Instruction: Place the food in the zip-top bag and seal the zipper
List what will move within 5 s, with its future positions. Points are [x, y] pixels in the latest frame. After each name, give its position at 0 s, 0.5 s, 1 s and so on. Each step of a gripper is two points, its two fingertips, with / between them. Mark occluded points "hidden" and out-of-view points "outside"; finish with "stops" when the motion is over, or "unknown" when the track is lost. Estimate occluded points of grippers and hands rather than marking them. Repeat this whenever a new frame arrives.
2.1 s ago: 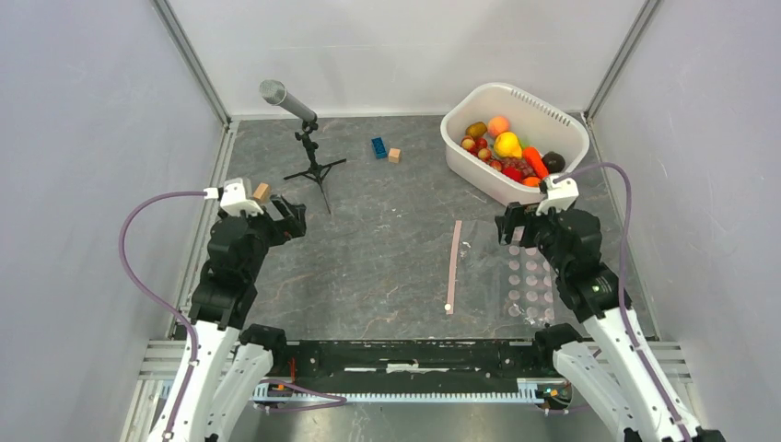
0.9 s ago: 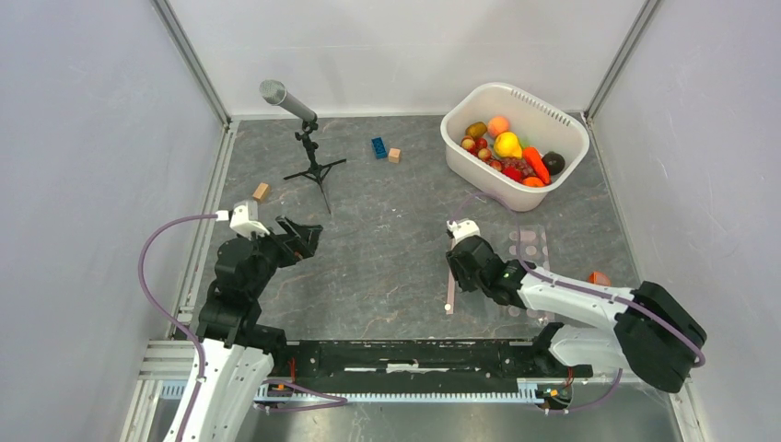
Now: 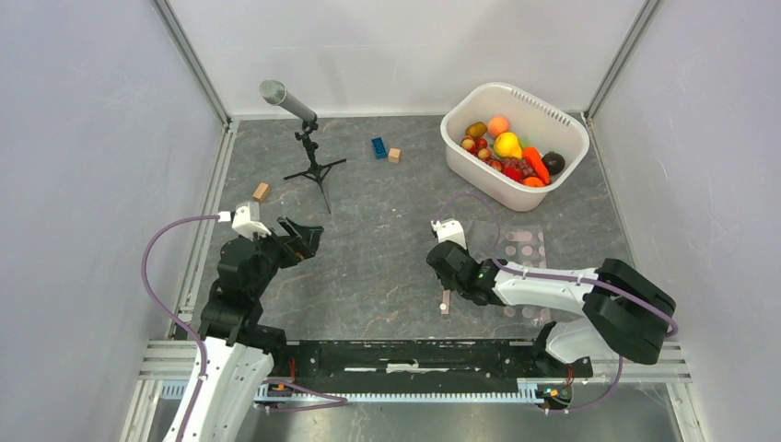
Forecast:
clear zip-top bag with pink zipper: [495, 271] [494, 271] [486, 267] [475, 263] [469, 261] stops
robot's left gripper: [294, 236]/[320, 227] [294, 239]/[320, 230] [312, 240]/[335, 234] [374, 254]/[391, 257] [397, 251]/[409, 254] [402, 246]/[410, 247] [403, 242]/[412, 243] [406, 241]/[414, 241] [397, 239]/[407, 238] stops
robot's right gripper: [444, 273]/[457, 268] [447, 273]/[451, 272] [442, 274]/[442, 274] [429, 271]/[429, 271] [426, 270]/[426, 270] stops

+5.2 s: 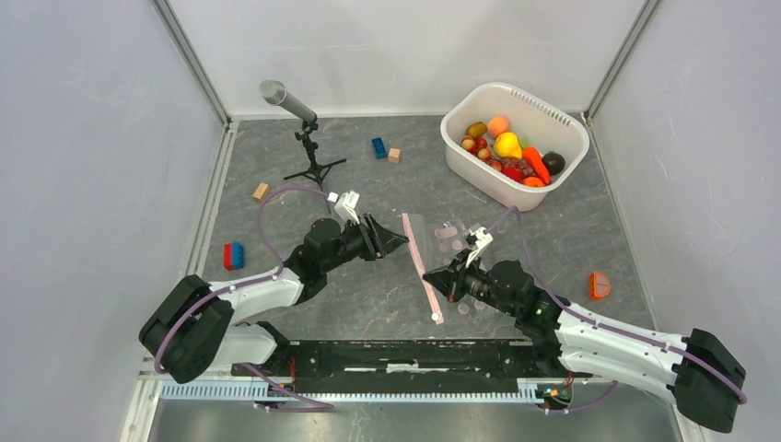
clear zip-top bag with pink zipper: [466, 263] [465, 263] [464, 263] [457, 262] [451, 263] [447, 265] [442, 267] [439, 268] [437, 267] [432, 261] [442, 251]
robot's left gripper: [398, 240]/[407, 238] [398, 243]/[408, 241] [408, 246]/[417, 245] [419, 255]/[421, 255] [417, 254]/[417, 254] [409, 254]/[409, 254] [408, 259]/[408, 259] [410, 264]/[410, 264] [409, 261]/[409, 261] [403, 256]/[403, 256] [410, 250]/[410, 250]
robot's right gripper: [424, 274]/[424, 274] [424, 275]/[424, 275] [423, 273]/[423, 273] [423, 274]/[423, 274] [418, 272]/[432, 264] [417, 268]/[430, 261] [417, 262]/[428, 257] [407, 245]/[416, 242] [414, 248]/[417, 247] [418, 267]/[418, 267] [447, 253]/[447, 253]

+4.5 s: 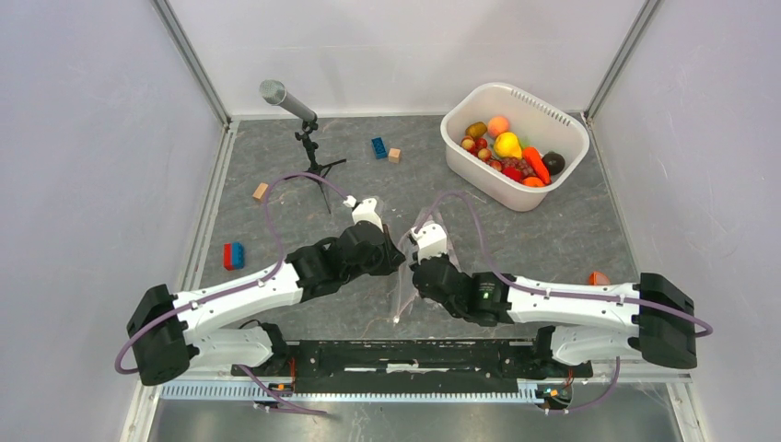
clear zip-top bag with pink zipper: [432, 261] [442, 250] [491, 231] [540, 222] [566, 236] [557, 242] [559, 242] [561, 242] [555, 230] [528, 236] [515, 244]
white plastic basket of toy food: [514, 145] [514, 145] [514, 145] [514, 145] [514, 145] [511, 150] [491, 176] [471, 203] [432, 236] [420, 245] [420, 245]
yellow toy pear: [508, 145] [508, 145] [508, 145] [508, 145] [508, 145] [505, 149] [485, 175] [465, 201] [429, 233] [417, 243] [417, 242]
robot's left gripper: [403, 256]/[403, 256] [411, 249]/[411, 249] [442, 237]/[463, 245] [430, 194]/[453, 198] [455, 162]/[481, 155] [454, 162]/[476, 152] [427, 190]/[438, 187] [416, 192]/[424, 190] [348, 228]/[361, 227] [367, 217]/[389, 221] [437, 236]/[457, 248]
robot's right gripper: [418, 267]/[418, 267] [448, 253]/[448, 253] [497, 249]/[497, 249] [554, 221]/[554, 221] [576, 222]/[576, 222] [558, 224]/[558, 224] [562, 224]/[562, 224] [566, 226]/[566, 226] [538, 224]/[538, 224] [506, 222]/[506, 222] [494, 220]/[494, 220]

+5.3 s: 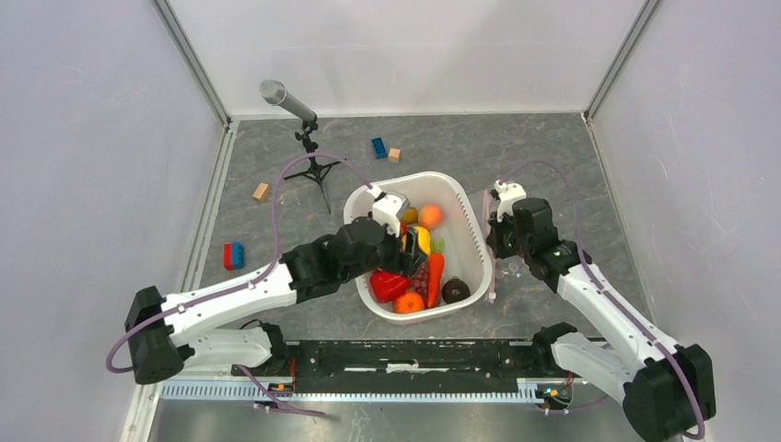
clear zip-top bag with pink zipper: [512, 247] [485, 263] [476, 259] [491, 235] [493, 235] [494, 237] [494, 239] [490, 239] [485, 235] [482, 228] [501, 224]
white plastic basket of toy food: [420, 245] [387, 249] [368, 252] stops
yellow toy pear: [417, 241] [395, 242] [380, 246] stops
robot's left gripper: [403, 243]/[426, 255] [377, 238]/[402, 248] [376, 239]/[402, 249] [436, 232]/[459, 246] [454, 239]/[474, 251] [455, 235]/[468, 242] [468, 237]/[470, 238] [455, 228]/[455, 228] [466, 231]/[466, 231] [456, 228]/[456, 228] [459, 226]/[459, 226]
robot's right gripper: [488, 240]/[488, 240] [447, 254]/[447, 254] [447, 246]/[447, 246] [479, 225]/[479, 225] [474, 225]/[474, 225] [476, 225]/[476, 225] [481, 230]/[481, 230] [495, 233]/[495, 233] [479, 236]/[488, 235] [498, 232]/[498, 232] [522, 222]/[522, 222]

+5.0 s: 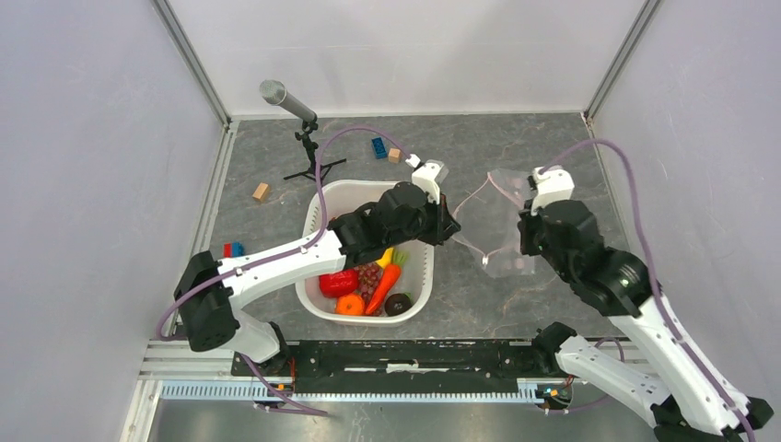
clear zip-top bag with pink zipper: [502, 223] [493, 233] [491, 231] stops
yellow toy pear: [379, 252] [379, 252] [379, 252] [379, 252] [379, 252] [380, 253] [384, 246] [428, 230] [456, 230] [453, 219] [448, 207]
robot's left gripper: [458, 226]/[458, 226] [445, 233]/[457, 237] [442, 235]/[465, 243] [391, 217]/[419, 224] [354, 241]/[384, 245] [366, 238]/[393, 246] [375, 233]/[392, 239] [422, 213]/[435, 222] [442, 217]/[460, 225] [433, 208]/[454, 218] [428, 196]/[449, 205]
robot's right gripper: [522, 223]/[522, 223] [503, 232]/[503, 232] [491, 230]/[491, 230] [483, 229]/[483, 229] [482, 229]/[482, 229] [481, 230]/[481, 230] [480, 230]/[480, 230] [475, 231]/[475, 231] [471, 228]/[471, 228] stops

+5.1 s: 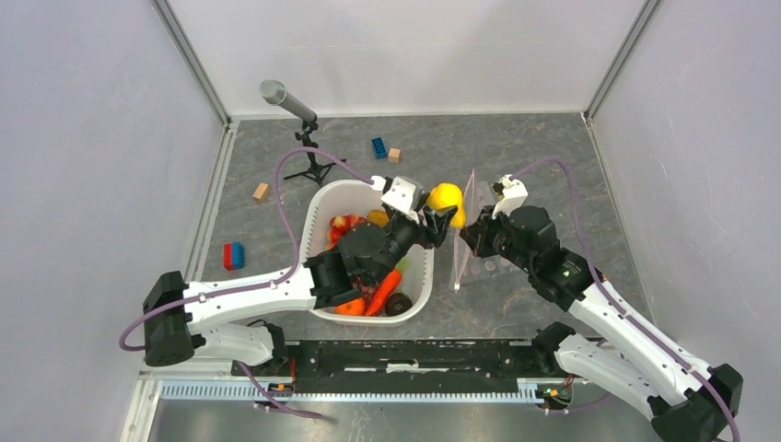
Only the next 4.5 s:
yellow toy pear: [447, 204] [450, 208] [453, 204] [455, 211] [456, 223] [482, 235] [498, 244] stops
robot's left gripper: [434, 195]/[455, 206] [440, 200]/[460, 216] [449, 197]/[465, 218] [454, 206]/[464, 228] [450, 218]/[456, 240] [461, 211]/[473, 250] [426, 197]/[451, 231] [358, 208]/[390, 221] [342, 238]/[374, 244] [344, 244]/[366, 248]
robot's right gripper: [462, 230]/[462, 230] [456, 231]/[456, 231] [454, 233]/[454, 233] [457, 233]/[457, 233] [467, 234]/[467, 234] [484, 218]/[484, 218] [497, 216]/[497, 216] [481, 222]/[481, 222] stops

